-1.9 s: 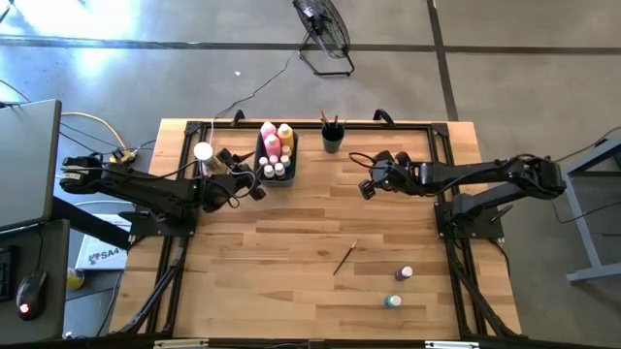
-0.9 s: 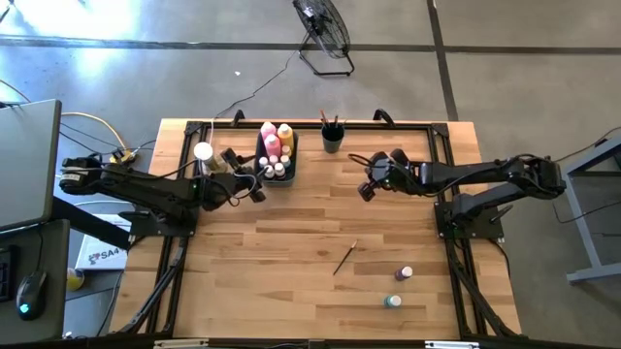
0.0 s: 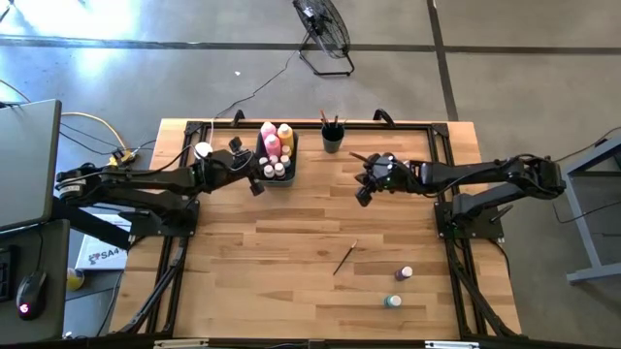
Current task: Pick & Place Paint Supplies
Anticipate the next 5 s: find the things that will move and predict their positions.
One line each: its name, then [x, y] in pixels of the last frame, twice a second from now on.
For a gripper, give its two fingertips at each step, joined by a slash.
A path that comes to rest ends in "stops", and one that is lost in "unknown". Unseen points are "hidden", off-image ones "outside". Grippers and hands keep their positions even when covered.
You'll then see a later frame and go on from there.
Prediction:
robot's right gripper: [355, 177]/[355, 177] [346, 171]/[346, 171] [372, 138]/[372, 138] [394, 142]/[394, 142] [405, 146]/[405, 146] [401, 155]/[401, 155] [410, 152]/[410, 152] [406, 159]/[406, 159] [408, 171]/[409, 171] stops

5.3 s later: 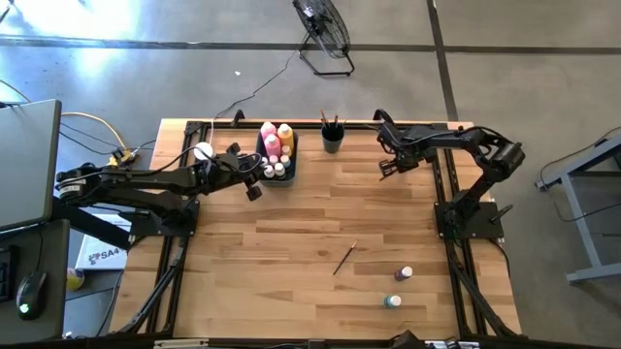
thin dark paintbrush: [394, 171] [391, 168] [388, 166] hidden hidden hidden hidden hidden hidden hidden [410, 166]
robot's right gripper: [404, 166]/[404, 166] [397, 161]/[397, 161] [388, 161]/[388, 161] [375, 170]/[375, 170] [380, 175]/[380, 175] [373, 172]/[373, 172] [374, 174]/[374, 174] [378, 178]/[378, 178] [389, 184]/[389, 184] [398, 178]/[398, 178] [405, 157]/[407, 157]

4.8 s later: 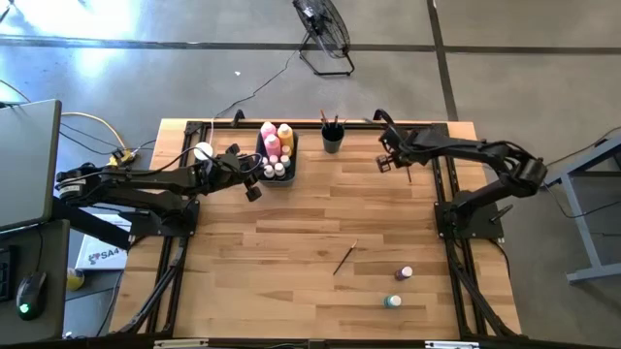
thin dark paintbrush: [408, 167] [414, 166] [419, 166] stops
robot's right gripper: [401, 159]/[401, 159] [402, 148]/[409, 147] [405, 145]/[411, 145] [406, 152]/[406, 152] [418, 158]/[418, 158] [406, 154]/[406, 154] [410, 145]/[410, 145] [423, 150]/[423, 150] [425, 146]/[425, 146] [413, 147]/[413, 147] [417, 167]/[417, 167]

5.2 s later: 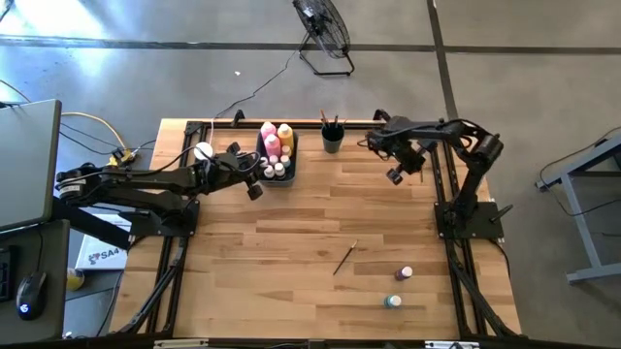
thin dark paintbrush: [421, 166] [421, 166] [421, 166] [421, 166] hidden hidden hidden [407, 172] [376, 178] [365, 176] [360, 175]
robot's right gripper: [422, 170]/[422, 170] [426, 172]/[426, 172] [426, 165]/[426, 165] [425, 167]/[425, 167] [405, 169]/[405, 169] [408, 164]/[408, 164] [415, 165]/[415, 165] [412, 168]/[412, 168] [389, 171]/[389, 171] [375, 175]/[375, 175] [371, 173]/[371, 173]

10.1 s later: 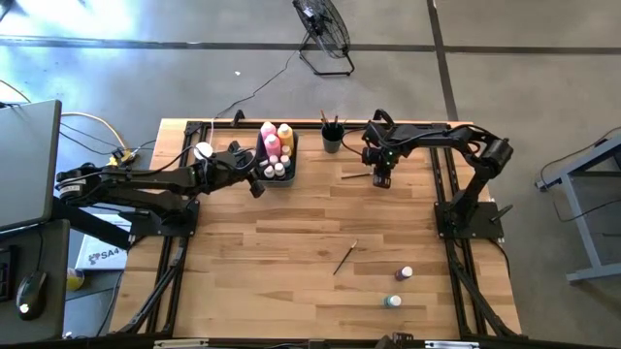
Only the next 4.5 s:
thin dark paintbrush: [360, 175] [360, 168] [362, 168] [357, 162] [347, 158] [335, 165] [322, 183] [315, 197] [313, 203] [313, 204]
robot's left gripper: [267, 158]/[270, 163] [267, 159]/[270, 164] [266, 160]/[269, 165] [267, 159]/[270, 164] [279, 167]/[281, 172] [280, 173]/[282, 177] [283, 179]/[285, 184] [292, 199]/[292, 205] [296, 195]/[297, 201] [305, 201]/[306, 207]
robot's right gripper: [378, 177]/[378, 174] [378, 175]/[378, 175] [382, 173]/[382, 172] [378, 165]/[378, 165] [369, 157]/[369, 157] [357, 162]/[357, 162] [342, 176]/[342, 176] [333, 186]/[333, 186] [331, 190]/[331, 190] [330, 191]/[330, 191]

